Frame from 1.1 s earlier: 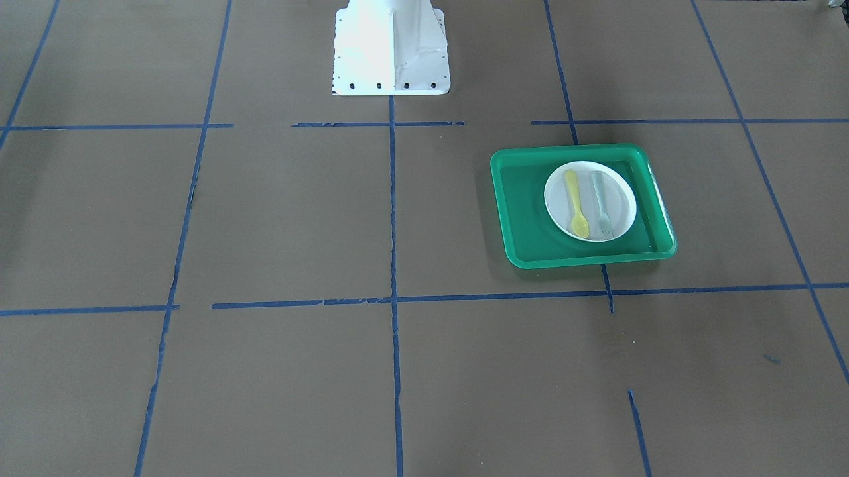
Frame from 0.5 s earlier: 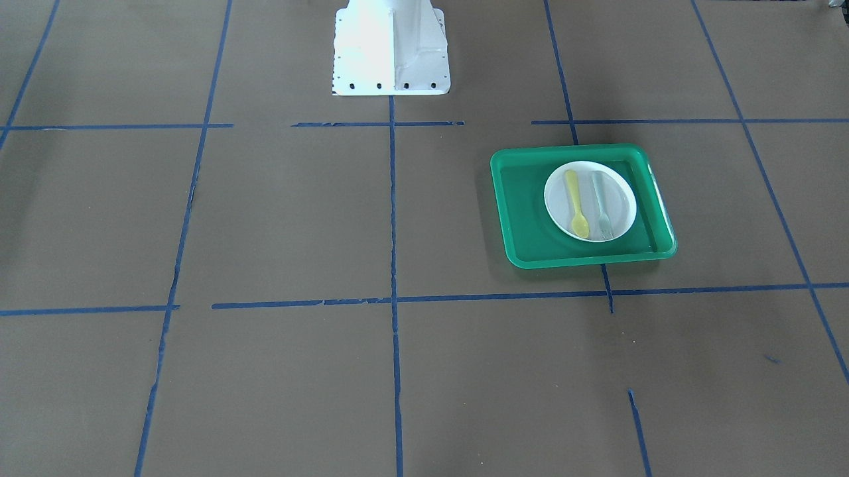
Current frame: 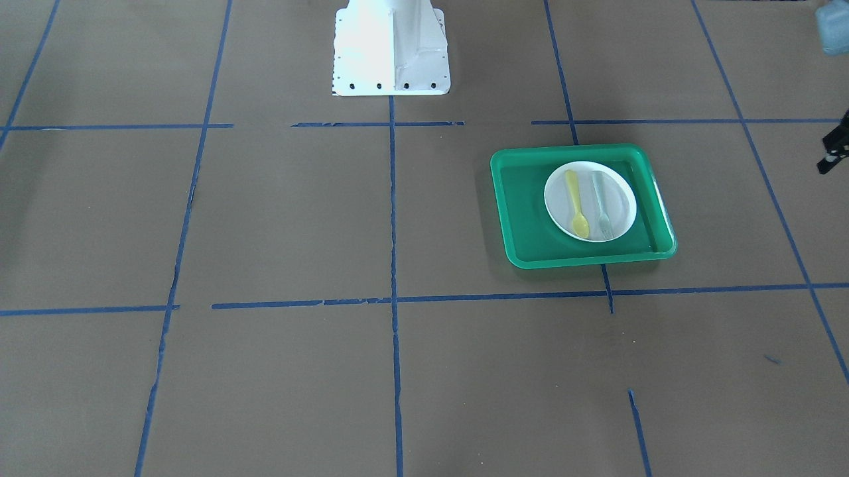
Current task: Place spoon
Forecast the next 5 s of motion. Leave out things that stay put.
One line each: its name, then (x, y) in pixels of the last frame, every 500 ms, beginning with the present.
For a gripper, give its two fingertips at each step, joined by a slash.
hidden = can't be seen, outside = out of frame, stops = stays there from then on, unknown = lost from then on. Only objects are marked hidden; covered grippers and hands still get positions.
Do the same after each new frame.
yellow plastic spoon: (577, 205) (577, 205) (577, 205) (577, 205) (577, 205) (579, 206) (568, 206) (546, 206) (525, 205) stops
robot's left gripper: outside/(823, 171) (715, 199)/(667, 194) (630, 210)/(587, 208) (600, 212)/(572, 211) (591, 211)/(569, 210) (586, 210)/(571, 210) (583, 209)/(576, 209) (564, 204)/(557, 204) (528, 207)/(520, 207) (563, 208)/(526, 210) (735, 216)/(682, 213)

